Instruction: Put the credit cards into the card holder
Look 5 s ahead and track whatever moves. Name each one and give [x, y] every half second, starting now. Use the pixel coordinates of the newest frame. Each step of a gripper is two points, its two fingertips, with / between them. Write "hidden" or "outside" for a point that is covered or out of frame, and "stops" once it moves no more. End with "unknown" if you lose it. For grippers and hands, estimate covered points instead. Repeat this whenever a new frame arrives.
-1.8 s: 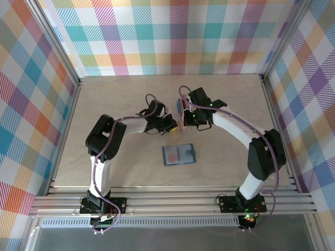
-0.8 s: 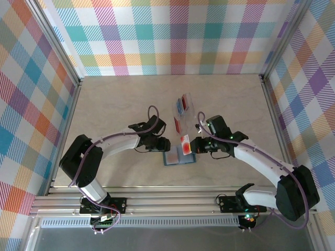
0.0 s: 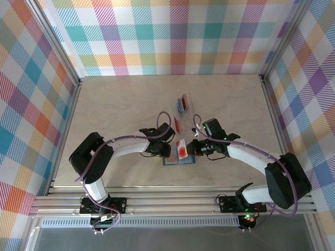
white card with red circles: [182, 149] [180, 154] [178, 155] [177, 154] [176, 154] [175, 155] stops
robot's right gripper: [186, 151]/[186, 151] [184, 156]/[184, 156] [183, 157]/[183, 157] [181, 155]/[181, 155] [179, 156]/[179, 156] [179, 156]/[179, 156] [178, 156]/[178, 156] [176, 157]/[176, 157] [174, 157]/[178, 158] [177, 154]/[185, 153] [181, 150]/[189, 148]

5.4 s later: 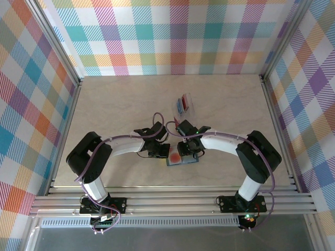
robot's right gripper: [182, 151]/[190, 149] [185, 151]/[187, 151] [180, 150]/[185, 149] [174, 156]/[181, 154] [183, 148]/[190, 147] [188, 152]/[197, 152] [189, 154]/[197, 154] [188, 153]/[196, 154] [181, 152]/[188, 152] [173, 158]/[182, 158] [170, 159]/[180, 157]

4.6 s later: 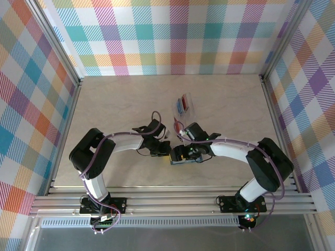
robot's left gripper: [170, 155]/[170, 155] [165, 155]/[168, 154] [164, 152]/[168, 151] [166, 149]/[170, 149] [165, 151]/[169, 150] stops
robot's right gripper: [171, 158]/[181, 157] [170, 159]/[180, 157] [169, 159]/[179, 158] [172, 153]/[181, 151] [184, 135]/[188, 134] [175, 125]/[181, 124] [172, 127]/[178, 125] [175, 127]/[176, 127] [178, 126]/[178, 126] [176, 126]/[178, 126] [174, 127]/[177, 126]

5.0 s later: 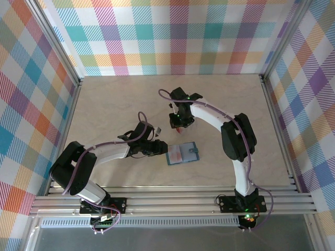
white card with red circles: [178, 124] [178, 124] [178, 124] [178, 124] [178, 123] [181, 123] [183, 122] [183, 121] [185, 120] [190, 119] [189, 132]
robot's left gripper: [163, 151]/[167, 150] [163, 151]/[167, 150] [162, 150]/[166, 149] [160, 149]/[164, 148] [157, 147]/[161, 146] [177, 127]/[177, 127] [181, 122]/[182, 122] [181, 124]/[181, 124] [181, 124]/[181, 124] [176, 120]/[179, 119] [167, 146]/[173, 145]
robot's right gripper: [174, 127]/[177, 126] [174, 126]/[177, 126] [174, 126]/[178, 126] [175, 127]/[176, 126] [181, 123]/[181, 123] [183, 124]/[183, 124] [184, 123]/[185, 123] [181, 122]/[182, 122] [187, 120]/[187, 120] [193, 115]/[193, 115] [194, 138]/[194, 138]

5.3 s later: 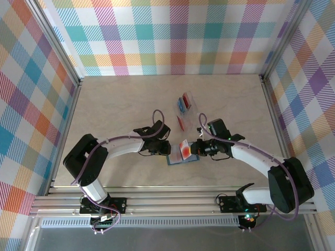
white card with red circles: [185, 150] [184, 152] [183, 153] [182, 153] [181, 153] [179, 153] [178, 153] [179, 154] stops
robot's left gripper: [165, 151]/[168, 151] [166, 153]/[167, 153] [167, 153]/[167, 153] [167, 153]/[168, 153] [168, 153]/[168, 153] [168, 153]/[168, 153] [168, 153]/[169, 153] [169, 153]/[170, 153] [172, 153]/[173, 153] stops
robot's right gripper: [190, 151]/[190, 151] [189, 154]/[189, 154] [188, 156]/[189, 156] [187, 155]/[188, 155] [185, 155]/[185, 155] [182, 157]/[183, 157] [182, 156]/[182, 156] [181, 155]/[181, 155] [181, 154]/[189, 155] [185, 154]/[193, 154] [190, 150]/[201, 150]

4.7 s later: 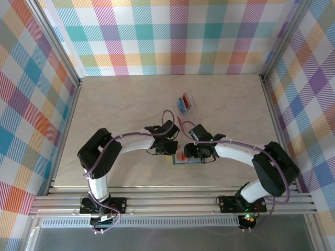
robot's right gripper: [187, 153]/[197, 152] [191, 150]/[201, 150] [190, 148]/[199, 148] [189, 148]/[198, 147] [192, 147]/[194, 147] [190, 145]/[190, 145] [180, 149]/[185, 148] [175, 154]/[182, 154] [174, 154]/[183, 153] [183, 151]/[194, 150] [188, 152]/[201, 151]

